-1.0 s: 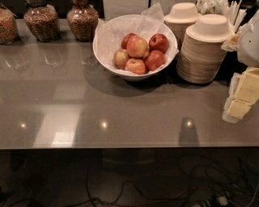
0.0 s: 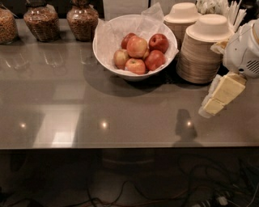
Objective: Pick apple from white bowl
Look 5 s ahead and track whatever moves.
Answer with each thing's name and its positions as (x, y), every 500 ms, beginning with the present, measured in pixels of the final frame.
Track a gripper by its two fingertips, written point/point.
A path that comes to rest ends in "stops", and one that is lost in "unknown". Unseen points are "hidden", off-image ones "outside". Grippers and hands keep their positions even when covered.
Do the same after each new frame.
robot gripper with yellow fingers: (204, 114)/(212, 48) (184, 101)/(202, 40) (167, 87)/(190, 31) (157, 80)/(175, 24) (153, 76)/(168, 21) (152, 74)/(167, 20) (149, 68)/(167, 18) (144, 61)/(166, 16) (139, 52)/(163, 17) (135, 51)/(155, 21) (129, 53)/(149, 25)

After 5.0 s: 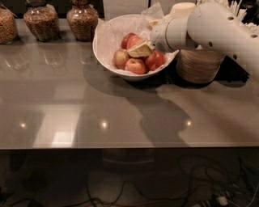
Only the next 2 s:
robot gripper with yellow fingers: (129, 53)/(149, 25) (128, 54)/(145, 29) (127, 55)/(142, 33) (127, 56)/(142, 35) (129, 55)/(142, 36)

